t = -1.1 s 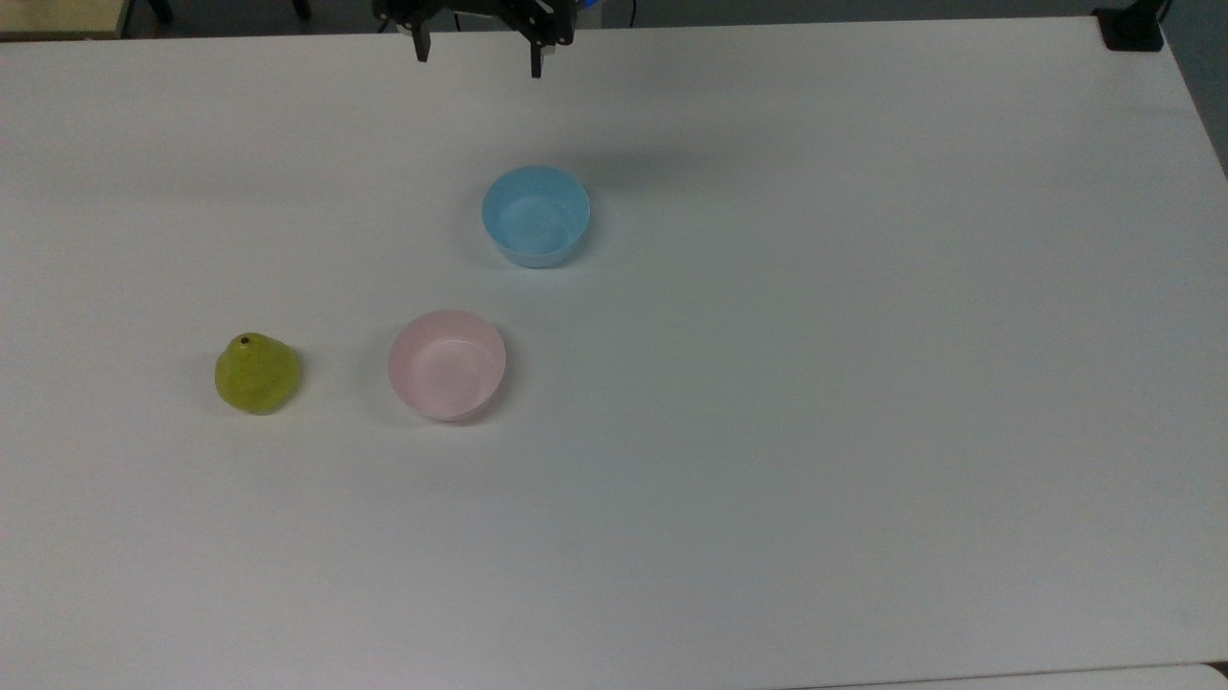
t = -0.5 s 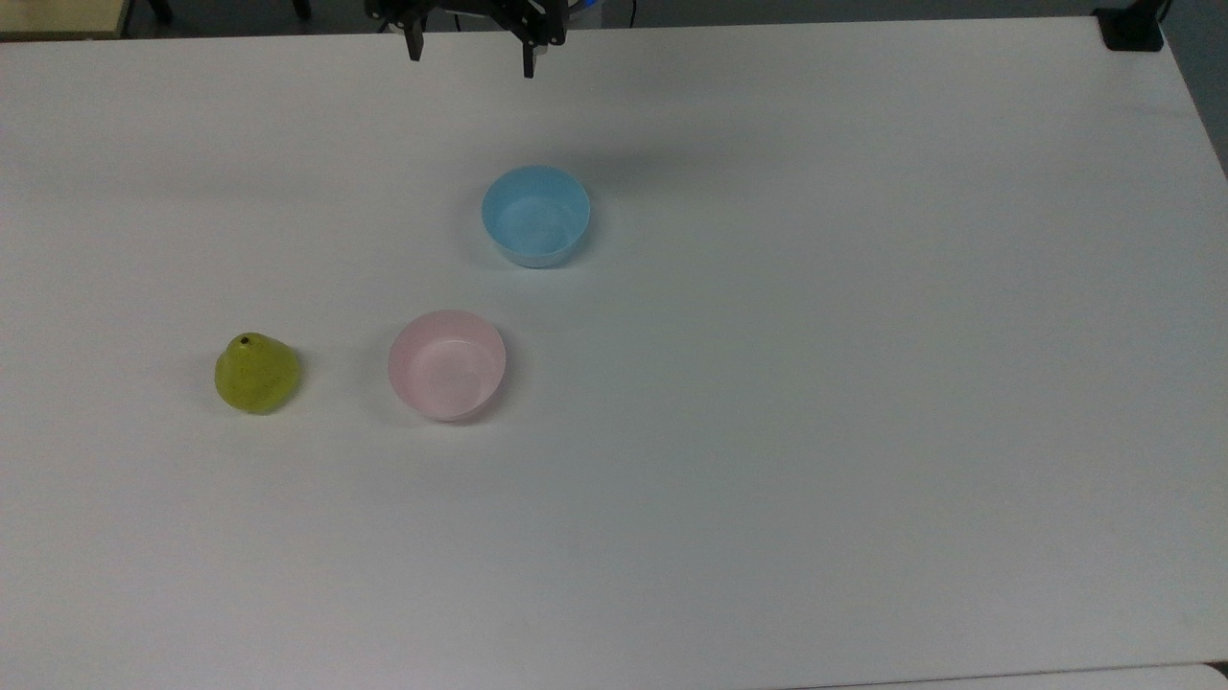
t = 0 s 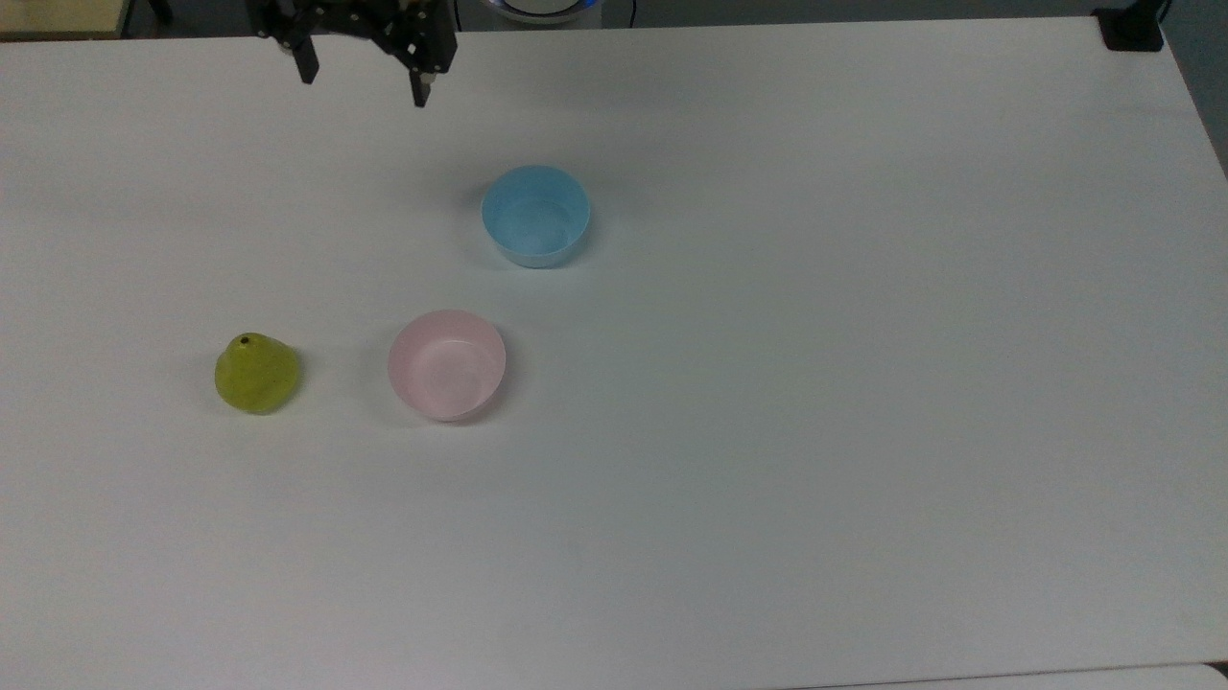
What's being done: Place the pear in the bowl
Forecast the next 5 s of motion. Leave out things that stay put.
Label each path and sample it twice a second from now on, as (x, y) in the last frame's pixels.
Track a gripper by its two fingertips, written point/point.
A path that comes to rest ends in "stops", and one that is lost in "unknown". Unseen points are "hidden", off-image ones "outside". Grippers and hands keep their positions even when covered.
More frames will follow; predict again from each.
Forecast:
green pear: (259, 374) (259, 374) (259, 374) (259, 374) (255, 378) (235, 383) (253, 351) (344, 306) (417, 327) (445, 355) (459, 363)
gripper: (313, 80)/(415, 101) (242, 201)/(336, 228) (226, 290)/(313, 317) (210, 327)/(293, 353) (226, 352)/(286, 370) (219, 366)/(273, 382) (206, 322)/(264, 339) (328, 282)/(389, 293) (401, 301)/(460, 310) (415, 343)/(472, 351) (411, 343)/(496, 354)

